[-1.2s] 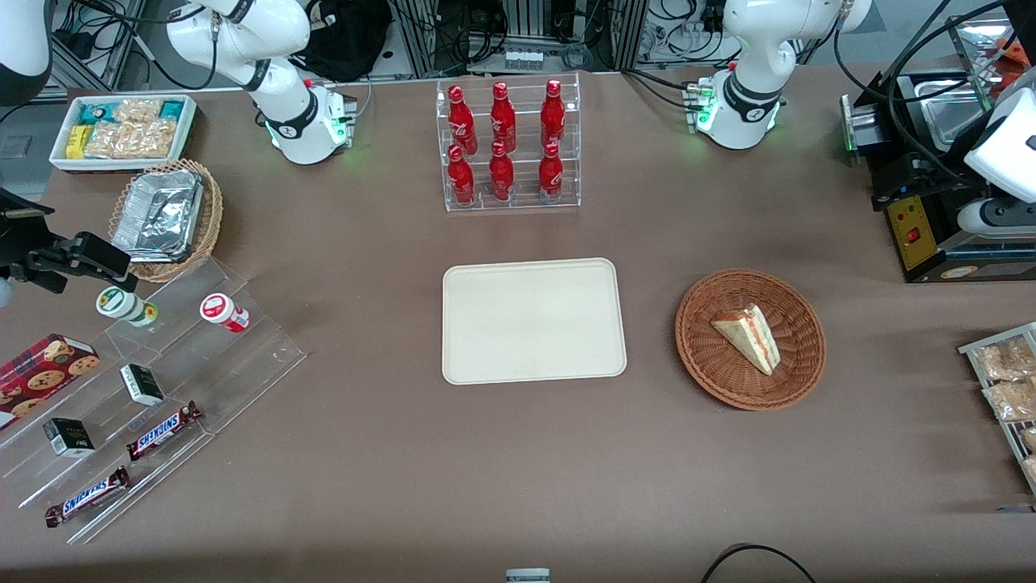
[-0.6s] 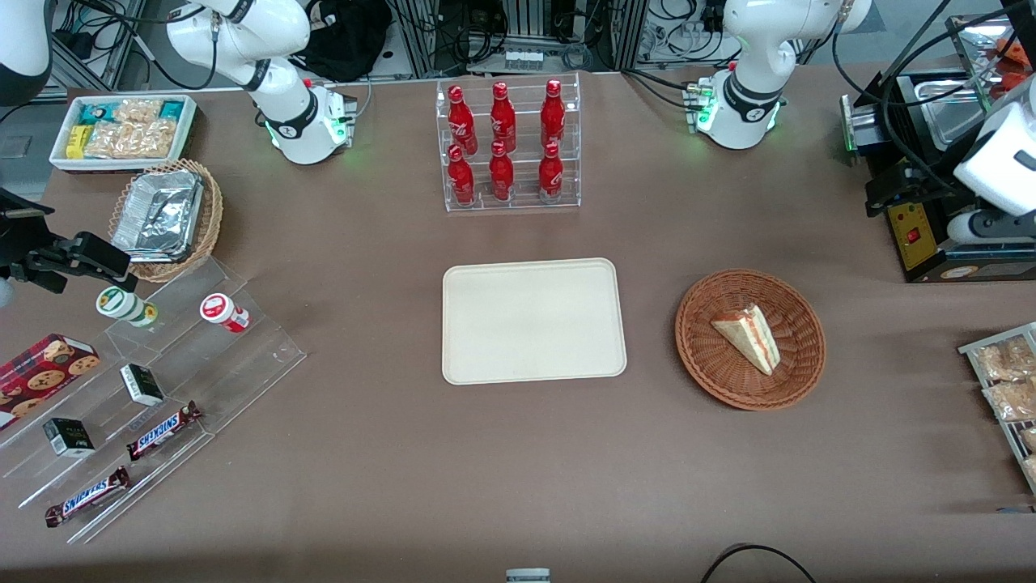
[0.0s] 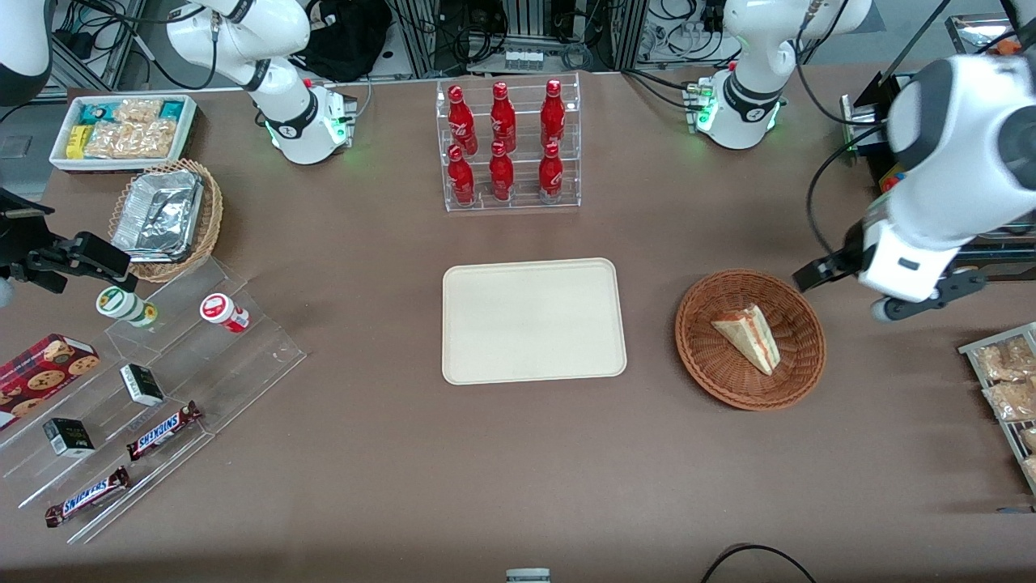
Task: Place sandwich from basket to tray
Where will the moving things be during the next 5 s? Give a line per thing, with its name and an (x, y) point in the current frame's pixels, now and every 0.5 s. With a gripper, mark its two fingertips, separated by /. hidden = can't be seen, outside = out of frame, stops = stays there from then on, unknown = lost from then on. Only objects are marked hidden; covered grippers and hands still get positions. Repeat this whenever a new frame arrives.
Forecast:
triangular sandwich: (748, 337) (748, 337) (748, 337) (748, 337) (748, 337) (723, 334) (697, 332) (646, 325) (578, 318) (543, 312) (534, 306)
gripper: (801, 287)/(854, 266) (770, 309)/(806, 278) (748, 322)/(780, 293) (738, 330)/(770, 302) (733, 332)/(761, 308) (747, 331)/(755, 323) (733, 323)/(739, 319) (635, 293)/(642, 291) (567, 292)/(574, 291) (535, 288)/(541, 288) (528, 286)/(545, 286)

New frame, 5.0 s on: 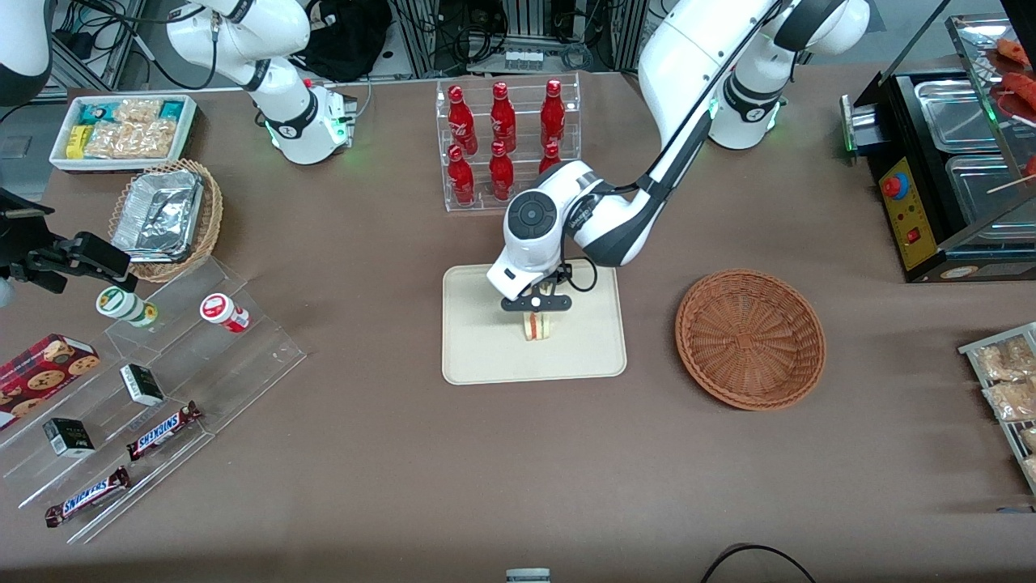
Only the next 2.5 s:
gripper: (529, 286)/(543, 285) (512, 293)/(555, 289) (617, 285)/(668, 266) (736, 265)/(793, 244) (826, 197)/(893, 189) (849, 194)/(919, 190)

